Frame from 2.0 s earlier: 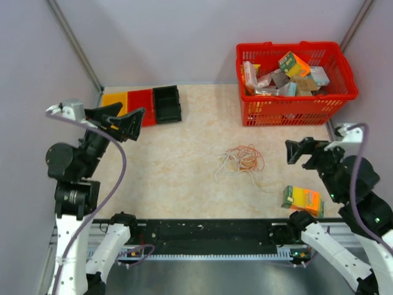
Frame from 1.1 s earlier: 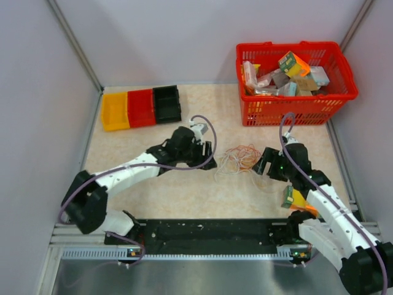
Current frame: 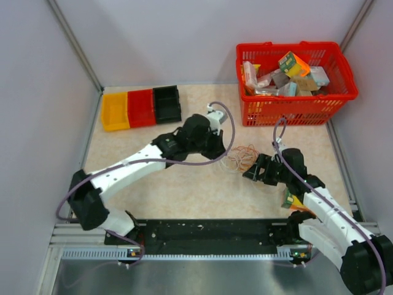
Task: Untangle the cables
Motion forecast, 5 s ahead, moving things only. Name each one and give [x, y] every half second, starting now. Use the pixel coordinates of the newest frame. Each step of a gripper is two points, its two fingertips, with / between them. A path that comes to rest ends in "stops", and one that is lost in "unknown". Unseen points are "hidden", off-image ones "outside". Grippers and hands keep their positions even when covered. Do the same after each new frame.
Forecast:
white cable: [232, 161] [220, 152] [167, 155] [181, 148] [160, 134] [132, 131] [137, 123] [151, 119] [145, 109] [172, 89] [208, 111]
orange cable bundle: [245, 157] [236, 161] [214, 189] [210, 192] [212, 189] [210, 186] [206, 189] [210, 189] [212, 187] [214, 182] [218, 179]
thin yellow cable: [246, 166] [241, 160] [218, 163] [205, 185] [212, 181] [215, 178] [216, 176] [218, 180] [216, 181] [220, 174] [224, 173]
robot's left gripper: [226, 154]/[226, 154] [212, 143]/[212, 143] [157, 113]/[157, 113] [180, 115]/[180, 115] [163, 111]/[163, 111] [100, 107]/[100, 107] [120, 91]/[120, 91] [131, 56]/[131, 56] [109, 39]/[109, 39] [145, 74]/[145, 74] [182, 114]/[182, 114]
robot's right gripper: [243, 175]/[255, 177] [246, 163]/[260, 171] [249, 159]/[266, 162] [211, 172]/[222, 161] [218, 161]/[218, 161] [274, 160]/[274, 160] [259, 157]/[266, 158] [208, 162]/[218, 151] [170, 172]/[176, 160] [181, 141]/[181, 141] [237, 114]/[237, 114]

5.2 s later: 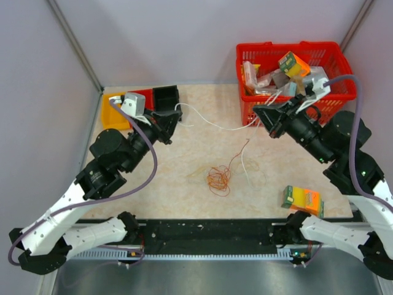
white cable: [226, 126] [218, 132] [226, 156] [227, 156] [227, 155] [224, 153] [213, 131] [207, 123] [193, 116] [176, 106] [164, 98]
orange cable bundle: [220, 178] [217, 182] [215, 186] [215, 186] [215, 186] [215, 186] [215, 184] [215, 185] [216, 186] stops
thin yellow cable: [226, 172] [226, 171] [233, 171] [233, 171] [233, 171] [233, 171] [222, 174] [217, 175] [217, 175] stops
robot's left gripper: [181, 111]/[181, 111] [187, 115]/[187, 115] [226, 139]/[226, 139] [228, 145]/[228, 145] [229, 143]/[230, 144] [231, 144]/[231, 144] [213, 128]/[213, 128] [210, 123]/[210, 123] [179, 105]/[179, 105] [157, 92]/[157, 92] [159, 78]/[159, 78]
robot's right gripper: [254, 105]/[254, 105] [241, 123]/[241, 123] [223, 128]/[223, 128] [227, 127]/[227, 127] [223, 130]/[223, 130] [220, 131]/[221, 131] [226, 163]/[238, 158] [206, 169]/[208, 168] [225, 171]/[225, 171] [225, 179]/[238, 174] [229, 182]/[242, 176]

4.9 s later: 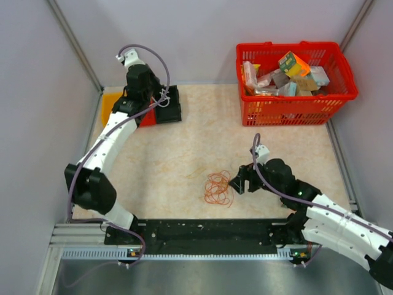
white cable: [163, 98] [166, 102] [167, 106] [168, 105] [167, 104] stops
thin yellow cable: [220, 175] [220, 175] [220, 175] [220, 175] [220, 175] [220, 175] [222, 174] [226, 174] [237, 152] [235, 140] [239, 136]
robot's left gripper: [158, 80]/[158, 80] [162, 81]/[162, 81] [163, 97]/[163, 97] [161, 105]/[172, 98] [166, 113]/[178, 103] [211, 171]/[221, 174] [211, 175]/[223, 180] [211, 174]/[223, 179] [210, 160]/[224, 167] [211, 150]/[225, 161] [244, 146]/[249, 150]
robot's right gripper: [229, 182]/[241, 176] [233, 183]/[246, 178] [232, 185]/[245, 180] [232, 184]/[245, 180] [234, 182]/[248, 181] [236, 181]/[248, 182] [237, 167]/[244, 172] [235, 164]/[235, 164] [240, 115]/[240, 115] [235, 101]/[235, 101] [242, 106]/[242, 106]

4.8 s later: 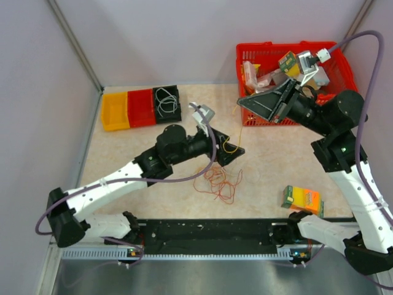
orange cable bundle: [219, 183] [219, 181] [226, 164] [223, 170] [218, 175] stops
thin yellow cable: [233, 138] [247, 132] [217, 99] [190, 124] [162, 151] [159, 172] [164, 184] [166, 187] [165, 187] stops
robot's left gripper: [230, 139]/[244, 151] [245, 134]/[245, 134] [230, 82]/[230, 82] [224, 83]/[224, 83] [161, 128]/[161, 128] [163, 162]/[163, 162] [154, 167]/[171, 157] [165, 171]/[185, 173] [159, 171]/[179, 175] [158, 175]/[175, 174] [164, 176]/[175, 175]
robot's right gripper: [238, 100]/[238, 100] [245, 132]/[251, 126] [239, 168]/[251, 167] [230, 170]/[239, 170] [230, 171]/[238, 171] [233, 175]/[241, 174] stops

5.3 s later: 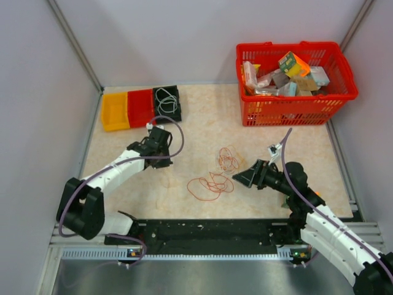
thin yellow cable: [163, 183] [163, 178] [163, 175] [164, 173] [163, 174] [162, 176] [166, 172] [163, 166] [157, 160] [145, 135] [141, 105]
robot's left gripper: [167, 165]/[167, 165] [154, 127]/[154, 127] [157, 141]/[157, 141] [150, 169]/[163, 162] [150, 184]/[167, 173] [162, 184]/[175, 178] [159, 173]/[177, 166] [159, 164]/[177, 158] [166, 157]/[166, 157] [147, 119]/[147, 119] [133, 80]/[133, 80]

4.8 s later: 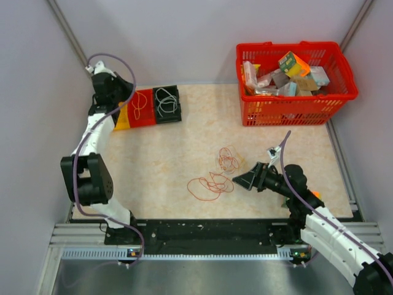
thin yellow cable: [139, 105] [144, 103] [141, 112] [144, 112] [144, 112] [144, 111] [145, 109] stops
robot's left gripper: [135, 86]/[135, 86] [141, 88]/[141, 88] [142, 103]/[142, 103] [145, 107]/[145, 107] [149, 112]/[149, 112] [151, 117]/[151, 117] [152, 113]/[154, 110] [144, 115]/[156, 103] [179, 140]/[192, 136] [200, 173]/[211, 176] [205, 189]/[207, 189]
robot's right gripper: [233, 179]/[241, 178] [233, 179]/[241, 179] [233, 179]/[241, 179] [233, 179]/[241, 178] [233, 179]/[241, 178] [233, 178]/[241, 178] [233, 178]/[241, 178] [234, 179]/[242, 179] [237, 177]/[248, 180] [233, 178]/[242, 180] [221, 182]/[230, 182]

